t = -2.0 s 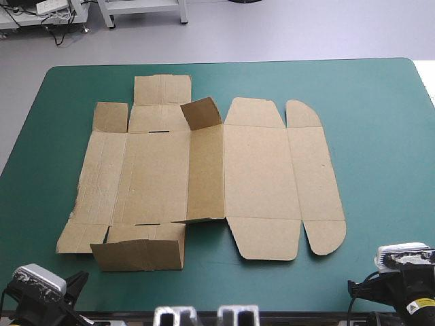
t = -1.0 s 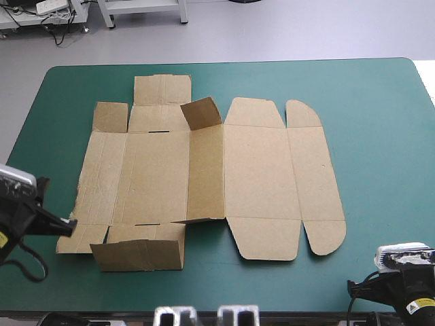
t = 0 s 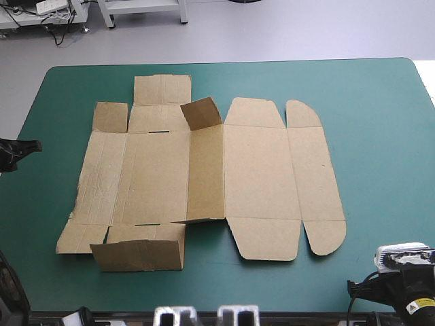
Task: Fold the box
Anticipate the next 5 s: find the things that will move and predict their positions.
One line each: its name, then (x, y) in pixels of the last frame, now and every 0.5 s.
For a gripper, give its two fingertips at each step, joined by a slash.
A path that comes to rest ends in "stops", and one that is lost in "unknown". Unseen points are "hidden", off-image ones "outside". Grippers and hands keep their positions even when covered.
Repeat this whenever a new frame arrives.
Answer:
brown cardboard box: (203, 177) (203, 177) (203, 177) (203, 177) (203, 177) (214, 174) (207, 157) (240, 167) (238, 190) (236, 193) (234, 197)
left gripper: (16, 166)/(14, 169) (31, 163)/(16, 169) (52, 162)/(33, 176) (72, 185)/(58, 195) (90, 194)/(77, 202) (119, 196)/(115, 199) (115, 144)/(111, 147) (159, 135)/(155, 136) (192, 137)/(190, 134) (202, 140)/(200, 136) (198, 138)/(196, 133)
right gripper: (383, 264)/(387, 263) (383, 264)/(387, 263) (383, 264)/(387, 263) (383, 264)/(387, 263) (383, 264)/(387, 263) (383, 264)/(387, 263) (383, 264)/(387, 263) (383, 264)/(387, 263) (385, 263)/(389, 261) (388, 243)/(392, 242) (363, 171)/(366, 172)

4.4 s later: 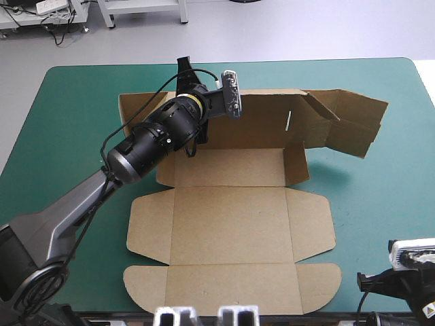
brown cardboard box: (236, 192) (235, 196) (234, 200) (233, 201) (231, 202) (229, 202) (229, 202) (229, 202) (230, 200) (233, 196) (234, 196)
left gripper: (203, 141)/(201, 137) (199, 138)/(197, 134) (194, 136)/(193, 131) (193, 134)/(192, 130) (195, 134)/(195, 129) (196, 134)/(195, 129) (196, 134)/(195, 129) (196, 134)/(195, 129) (195, 133)/(194, 128) (196, 132)/(196, 127) (199, 135)/(201, 123)
right gripper: (394, 258)/(398, 257) (368, 186)/(371, 186) (343, 113)/(345, 116) (322, 89)/(323, 93) (315, 110)/(318, 113) (304, 146)/(307, 149) (301, 166)/(303, 169) (297, 166)/(299, 170) (278, 160)/(288, 161) (282, 138)/(294, 141) (282, 136)/(294, 139)

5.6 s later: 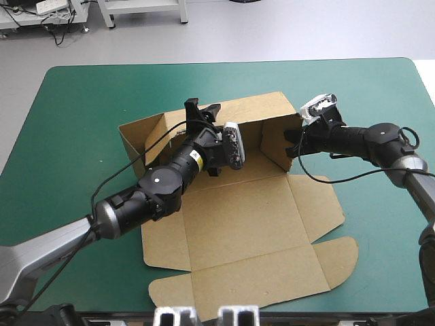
brown cardboard box: (237, 196) (238, 196) (241, 212) (242, 217) (240, 202) (240, 196) (240, 195) (240, 195) (242, 192) (256, 169) (252, 148)
left gripper: (203, 132)/(219, 105) (169, 111)/(170, 83) (98, 103)/(100, 93) (58, 105)/(60, 107) (74, 122)/(77, 125) (79, 130)/(82, 132) (81, 137)/(84, 140) (81, 137)/(84, 140) (80, 136)/(83, 139) (74, 128)/(76, 133) (78, 114)/(79, 118)
right gripper: (284, 134)/(295, 138) (284, 134)/(295, 138) (294, 153)/(303, 155) (298, 158)/(306, 160) (292, 140)/(301, 142) (300, 121)/(310, 128) (301, 135)/(313, 136) (295, 136)/(305, 137) (290, 131)/(299, 132) (298, 93)/(308, 95) (303, 58)/(315, 61)

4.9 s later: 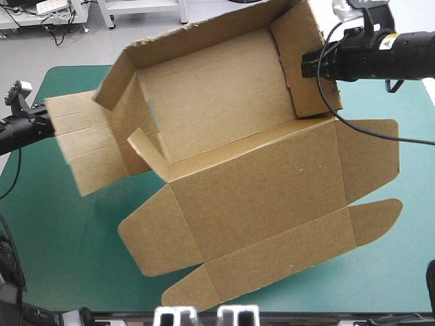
brown cardboard box: (251, 148) (253, 148) (241, 134) (235, 124) (237, 123) (238, 122) (235, 127) (223, 139) (213, 150) (214, 174) (214, 191)
left gripper: (78, 115)/(80, 119) (75, 110)/(76, 114) (100, 96)/(102, 101) (119, 86)/(120, 91) (123, 86)/(125, 91) (131, 91)/(133, 97) (141, 99)/(142, 105) (139, 99)/(139, 107) (135, 97)/(130, 110) (145, 115)/(138, 121) (154, 128)/(147, 129)
right gripper: (302, 59)/(315, 62) (303, 50)/(316, 55) (294, 42)/(307, 46) (287, 36)/(301, 40) (286, 37)/(299, 41) (285, 38)/(299, 42) (278, 44)/(292, 48) (266, 60)/(278, 64) (271, 85)/(282, 87) (267, 108)/(277, 109) (264, 125)/(273, 125)

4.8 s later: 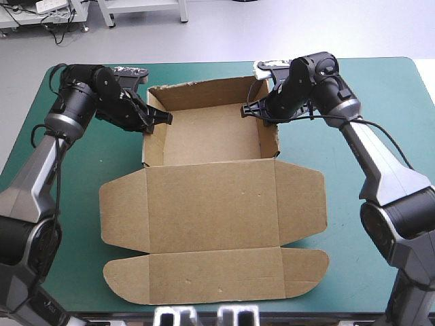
brown cardboard box: (214, 190) (212, 191) (211, 193) (209, 193) (208, 192) (208, 192) (209, 192) (287, 181) (342, 179) stops
left gripper: (152, 128)/(145, 129) (159, 129)/(151, 130) (166, 130)/(157, 132) (168, 129)/(156, 130) (160, 114)/(140, 118) (130, 92)/(115, 102) (63, 195)/(44, 191) (55, 203)/(34, 199) (50, 207)/(29, 204) (42, 205)/(21, 202) (64, 226)/(44, 225)
right gripper: (264, 123)/(273, 123) (264, 130)/(273, 130) (263, 137)/(273, 136) (265, 135)/(277, 134) (268, 118)/(286, 117) (266, 113)/(285, 113) (266, 134)/(275, 132) (349, 124)/(358, 123) (402, 130)/(416, 130) (400, 106)/(421, 107) (387, 161)/(406, 160)

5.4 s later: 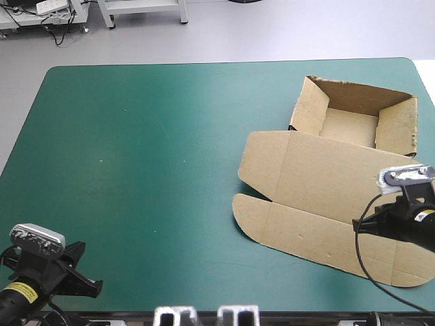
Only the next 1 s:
right gripper: (376, 210)/(394, 205) (356, 233)/(377, 225) (358, 232)/(379, 225)

